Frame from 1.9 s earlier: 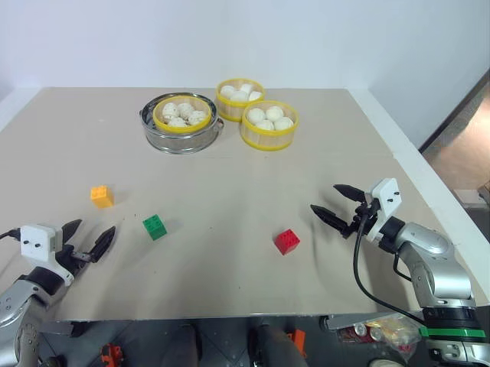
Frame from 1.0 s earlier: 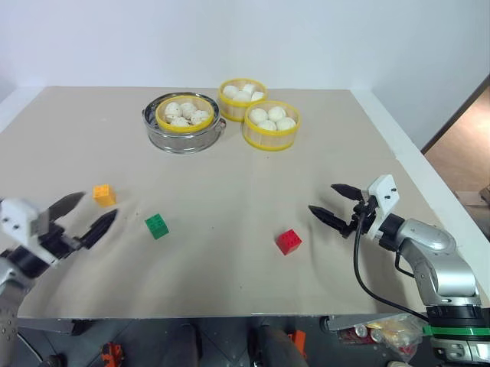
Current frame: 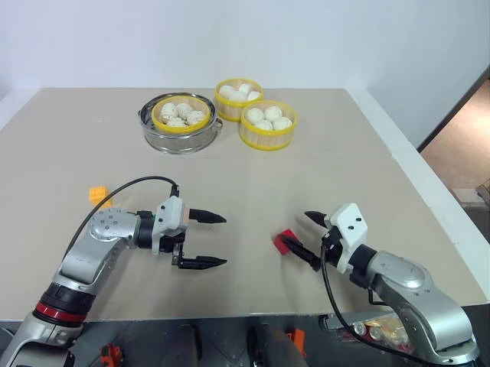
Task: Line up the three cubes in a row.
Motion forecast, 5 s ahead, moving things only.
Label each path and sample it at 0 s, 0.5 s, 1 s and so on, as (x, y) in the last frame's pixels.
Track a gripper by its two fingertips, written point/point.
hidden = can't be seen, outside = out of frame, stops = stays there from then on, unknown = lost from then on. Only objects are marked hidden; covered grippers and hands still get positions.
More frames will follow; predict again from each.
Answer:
red cube: (287, 242) (287, 242) (287, 242) (287, 241) (285, 236) (273, 227) (260, 218) stops
left gripper: (227, 221)/(227, 261) (227, 222)/(229, 262) (227, 223)/(228, 263) (226, 226)/(227, 266) (224, 227)/(226, 267) (217, 222)/(224, 259) (210, 216)/(222, 252) (209, 211)/(222, 246) (175, 196)/(198, 223) (137, 200)/(169, 219) (136, 209)/(158, 232)
right gripper: (304, 213)/(279, 235) (300, 212)/(276, 235) (300, 208)/(275, 231) (299, 216)/(275, 237) (292, 225)/(276, 240) (276, 217)/(267, 233) (260, 208)/(258, 225) (258, 206)/(257, 224) (254, 196)/(254, 224) (250, 187)/(249, 224) (251, 187)/(249, 224)

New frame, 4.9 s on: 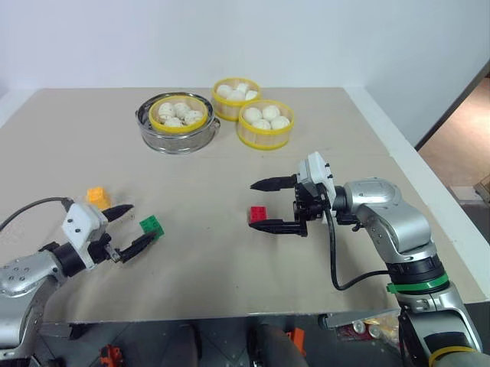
green cube: (155, 227) (153, 228) (189, 219) (215, 215) stops
left gripper: (133, 206)/(157, 232) (146, 220)/(162, 235) (191, 215)/(200, 228) (218, 209)/(223, 225) (220, 211)/(224, 227) (220, 207)/(223, 230) (155, 163)/(173, 184) (82, 141)/(118, 148) (66, 169)/(103, 169) (79, 186)/(108, 186) (96, 189)/(115, 190)
right gripper: (250, 187)/(248, 224) (256, 187)/(252, 225) (258, 185)/(254, 223) (261, 187)/(256, 224) (261, 190)/(255, 226) (260, 192)/(253, 227) (261, 189)/(255, 225) (260, 188)/(255, 224) (257, 182)/(252, 217) (255, 170)/(248, 205) (257, 171)/(250, 207)

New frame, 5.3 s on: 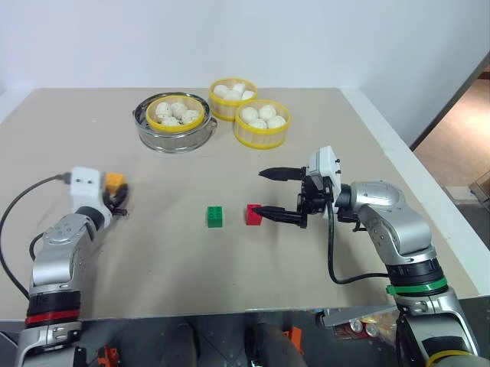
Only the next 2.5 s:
yellow cube: (115, 183) (151, 197) (167, 214) (175, 221) stops
left gripper: (108, 182)/(126, 184) (149, 193)/(162, 204) (168, 209)/(176, 224) (180, 211)/(183, 234) (178, 182)/(184, 212) (168, 147)/(183, 176)
right gripper: (258, 174)/(251, 209) (260, 174)/(253, 209) (263, 176)/(256, 211) (264, 177)/(257, 212) (266, 170)/(258, 205) (271, 159)/(260, 195)

